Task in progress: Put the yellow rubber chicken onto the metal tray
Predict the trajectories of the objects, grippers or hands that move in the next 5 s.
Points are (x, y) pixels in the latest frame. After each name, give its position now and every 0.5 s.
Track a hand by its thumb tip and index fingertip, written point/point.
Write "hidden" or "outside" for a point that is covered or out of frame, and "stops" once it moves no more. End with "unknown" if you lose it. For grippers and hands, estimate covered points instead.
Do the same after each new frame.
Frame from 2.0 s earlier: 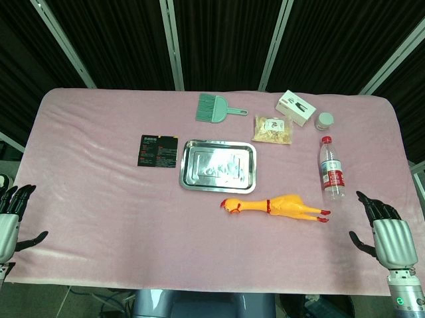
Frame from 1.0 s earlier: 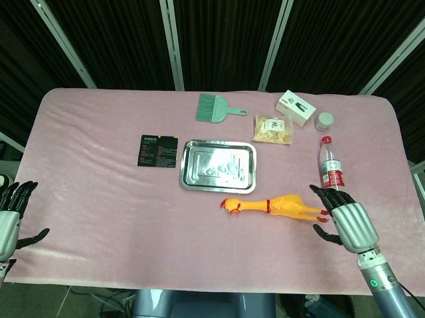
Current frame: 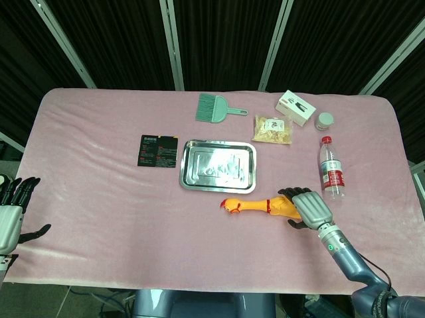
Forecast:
yellow rubber chicken: (276, 207) (277, 206) (276, 206) (269, 196) (256, 193) (240, 191) (228, 184) (228, 181) (224, 181) stops
left hand: (50, 225)/(40, 179) (50, 227)/(40, 180) (64, 226)/(59, 181) (107, 224)/(112, 183) (153, 215)/(165, 176) (185, 207)/(197, 169) (214, 198)/(222, 164) (216, 196)/(222, 164) (220, 192)/(224, 168) (221, 189)/(224, 171) (221, 185)/(222, 171)
right hand: (288, 221)/(278, 192) (290, 215)/(285, 195) (290, 215)/(285, 195) (282, 206)/(278, 185) (271, 201)/(265, 180) (256, 198)/(250, 178) (244, 192)/(238, 171) (246, 189)/(239, 169) (242, 189)/(236, 169) (241, 191)/(235, 171) (239, 190)/(233, 170)

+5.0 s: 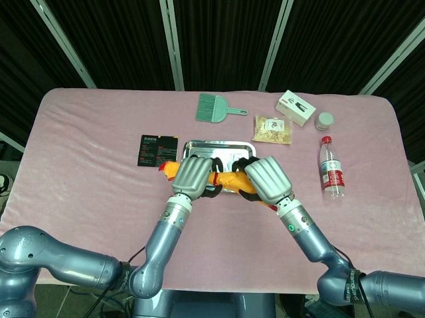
left hand: (221, 185)/(222, 171) (222, 184)/(222, 169) (221, 187)/(222, 168) (222, 181)/(222, 166) (222, 182)/(224, 164) (222, 183)/(224, 161) (222, 180)/(222, 166) (223, 181)/(222, 166) (224, 189)/(224, 162) (224, 182)/(223, 167) (222, 186)/(223, 160)

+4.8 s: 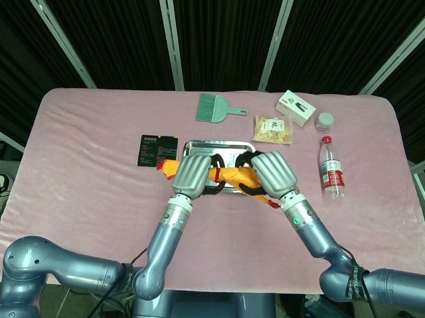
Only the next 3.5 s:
yellow rubber chicken: (223, 178) (230, 176) (233, 176) (219, 171) (216, 166) (221, 166) stops
left hand: (224, 182)/(222, 167) (220, 192)/(224, 148) (182, 189)/(181, 143) (134, 193)/(127, 149) (115, 200)/(107, 158) (114, 202)/(106, 160) (112, 199)/(103, 156) (98, 197)/(86, 156)
right hand: (239, 184)/(236, 166) (248, 182)/(245, 164) (248, 183)/(246, 165) (234, 177)/(231, 161) (231, 171)/(228, 156) (234, 167)/(226, 146) (241, 162)/(233, 132) (290, 161)/(287, 133)

